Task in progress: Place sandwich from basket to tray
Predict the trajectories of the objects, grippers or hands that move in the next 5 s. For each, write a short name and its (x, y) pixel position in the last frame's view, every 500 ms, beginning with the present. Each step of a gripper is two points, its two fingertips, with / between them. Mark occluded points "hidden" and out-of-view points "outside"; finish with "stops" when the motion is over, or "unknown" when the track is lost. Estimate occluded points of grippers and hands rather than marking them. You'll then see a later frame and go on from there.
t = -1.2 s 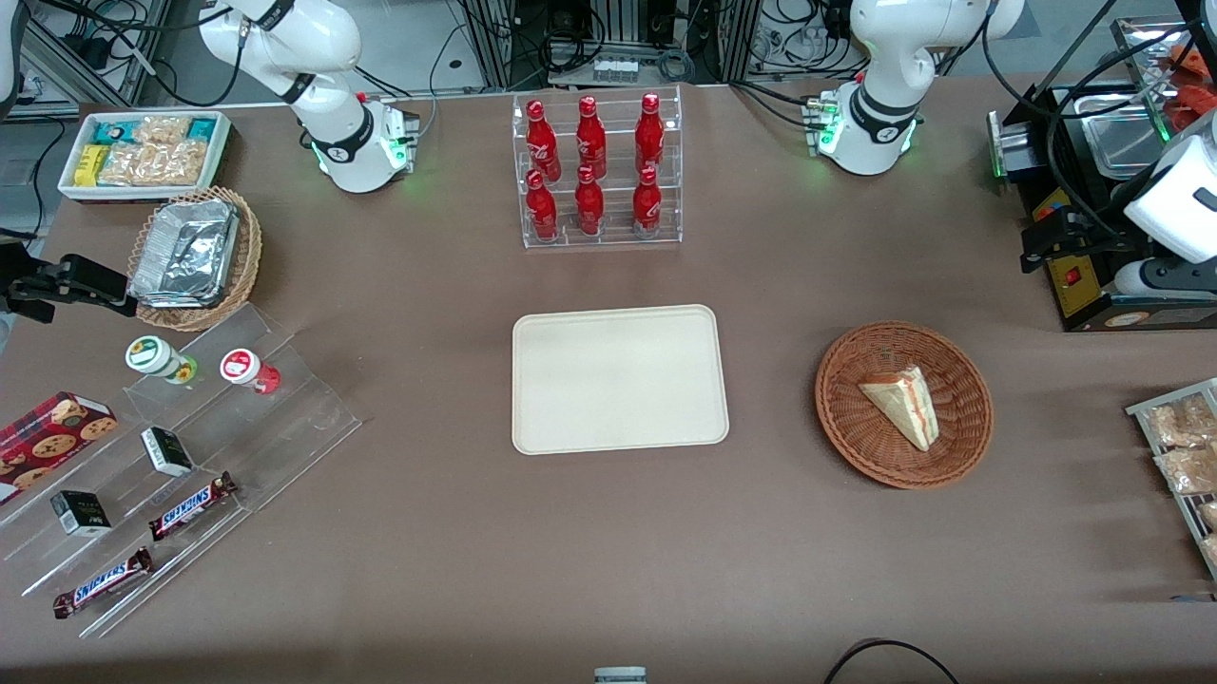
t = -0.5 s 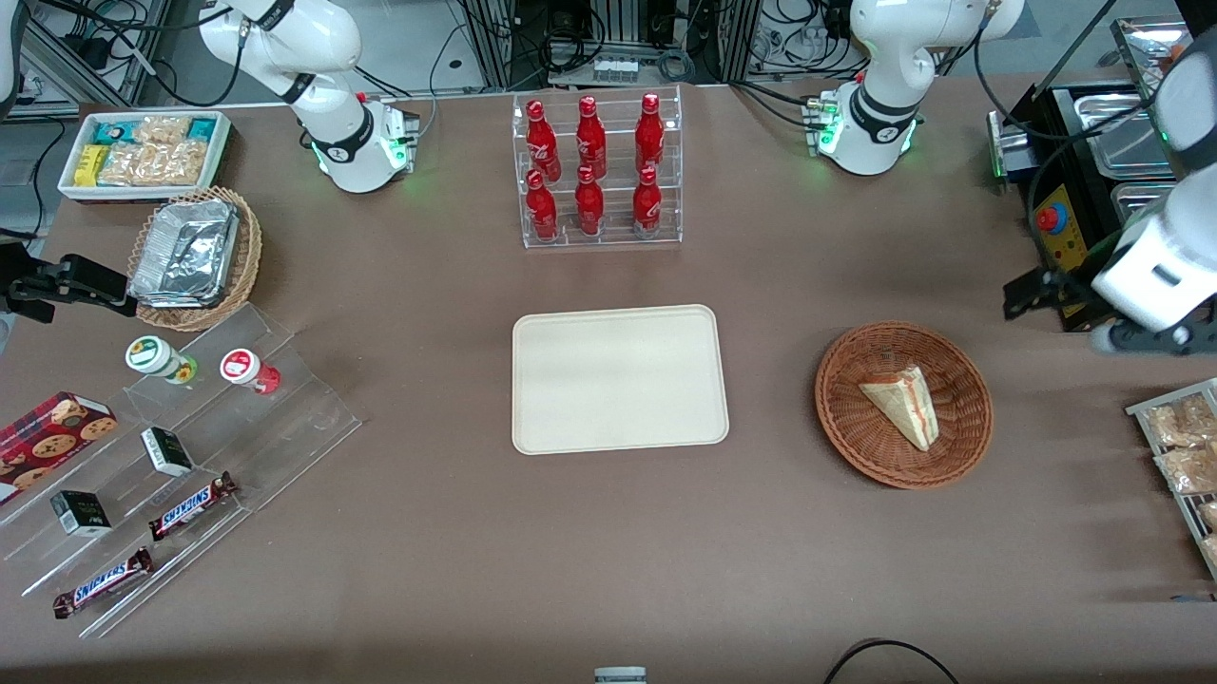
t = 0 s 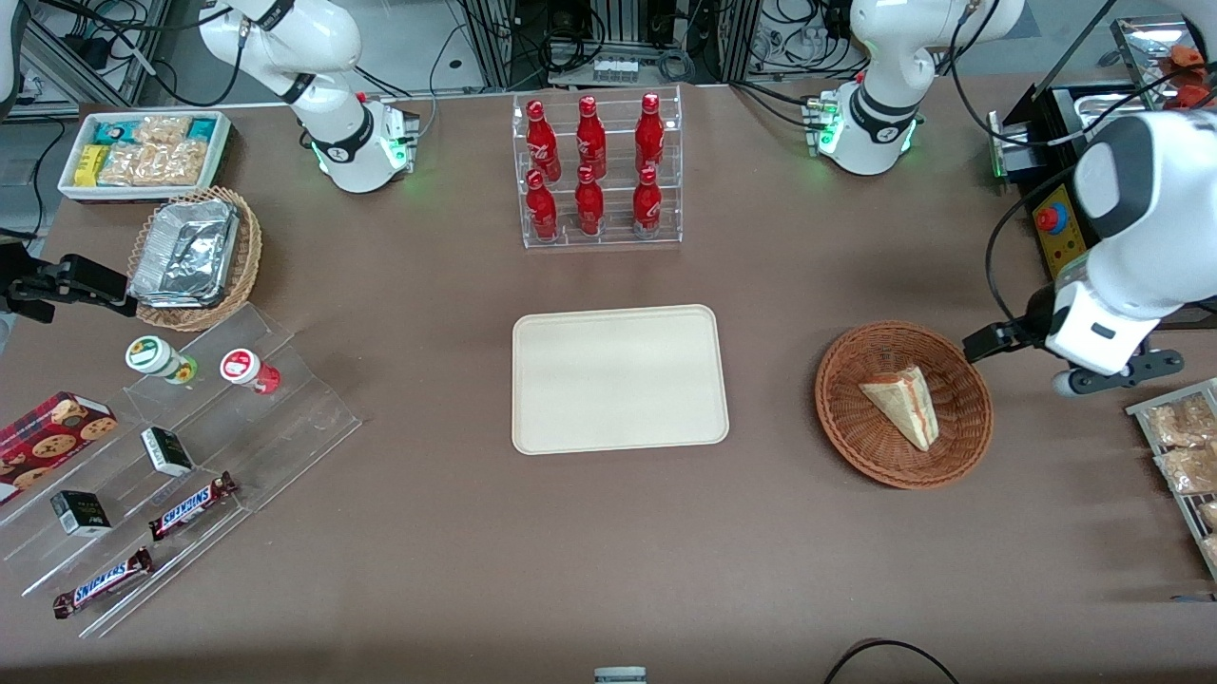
triangular sandwich: (905, 405) (905, 405) (905, 405) (905, 405) (905, 405) (903, 399) (901, 389) (829, 383) (715, 379) (647, 374) (618, 370)
gripper: (970, 356)/(1029, 341) (925, 383)/(972, 359) (891, 389)/(935, 365) (893, 392)/(935, 368) (888, 397)/(929, 373) (898, 396)/(915, 386) (916, 373)/(924, 369) (828, 355)/(838, 352) (698, 347)/(708, 345) (624, 349)/(633, 349) (613, 347)/(622, 347)

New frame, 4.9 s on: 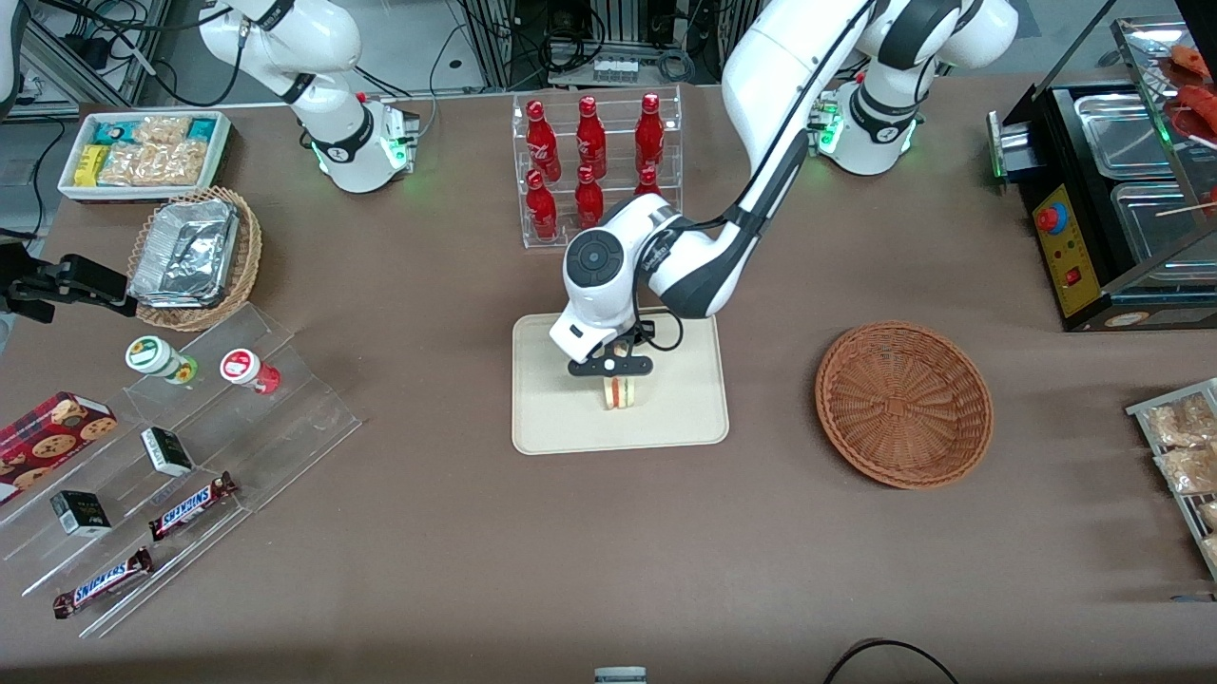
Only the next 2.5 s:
gripper: (613, 348)/(622, 348) (609, 347)/(628, 346) (611, 344)/(664, 338) (721, 324)/(787, 311) (898, 299)/(969, 287) (989, 278)/(1062, 269)

